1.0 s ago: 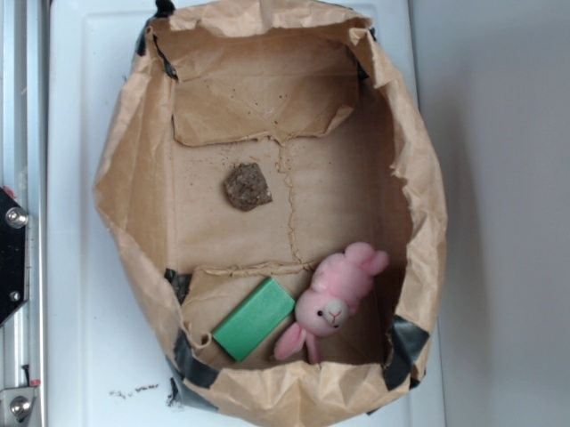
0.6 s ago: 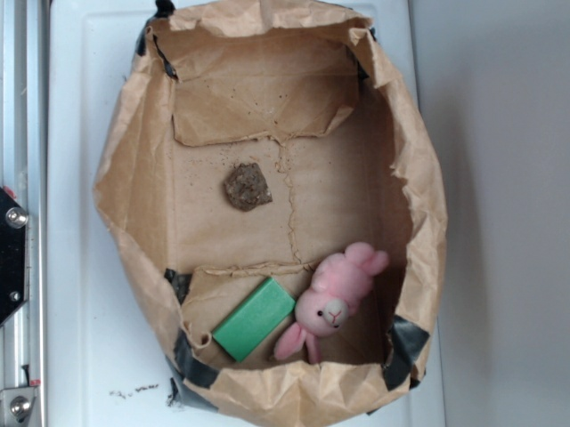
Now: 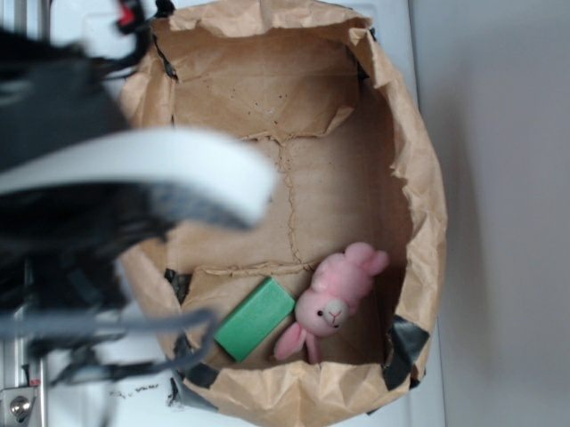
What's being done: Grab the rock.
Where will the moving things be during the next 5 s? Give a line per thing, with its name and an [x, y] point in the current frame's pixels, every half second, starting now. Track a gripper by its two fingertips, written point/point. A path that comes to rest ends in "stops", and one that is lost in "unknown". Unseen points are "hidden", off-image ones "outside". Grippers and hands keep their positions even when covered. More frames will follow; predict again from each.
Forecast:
black robot gripper: [58, 329]/[58, 209] [217, 251]/[217, 128] [247, 246]/[247, 125] [248, 246]/[248, 126] [253, 242]/[255, 132] [247, 245]/[256, 140] [255, 239]/[261, 144] [262, 234]/[267, 148] [258, 234]/[265, 153] [226, 241]/[235, 149] [214, 236]/[226, 136]

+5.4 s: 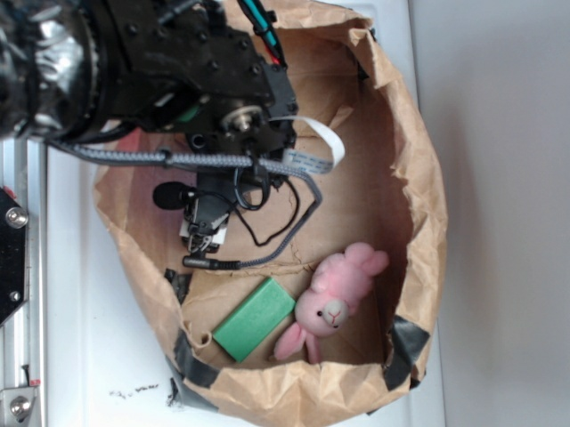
black robot gripper: [205, 231]/[218, 126] [204, 236]/[216, 134] [202, 240]/[214, 142] [203, 246]/[215, 149] [209, 246]/[221, 149] [221, 245]/[230, 147] [224, 241]/[234, 153] [228, 237]/[239, 160] [232, 230]/[241, 170] [240, 215]/[247, 170] [273, 211]/[276, 153]

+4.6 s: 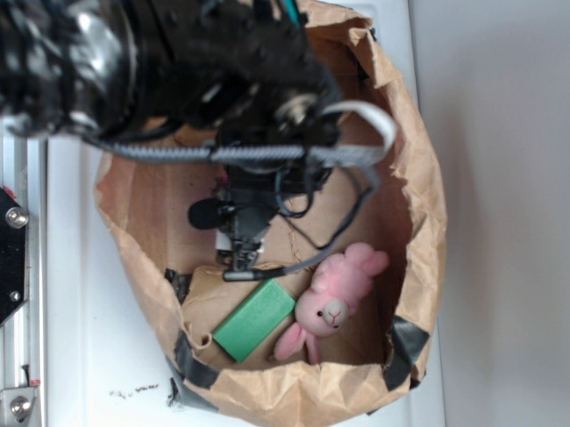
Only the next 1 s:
black robot gripper: [245, 206]/[252, 160] [280, 212]/[282, 151] [310, 200]/[301, 136]

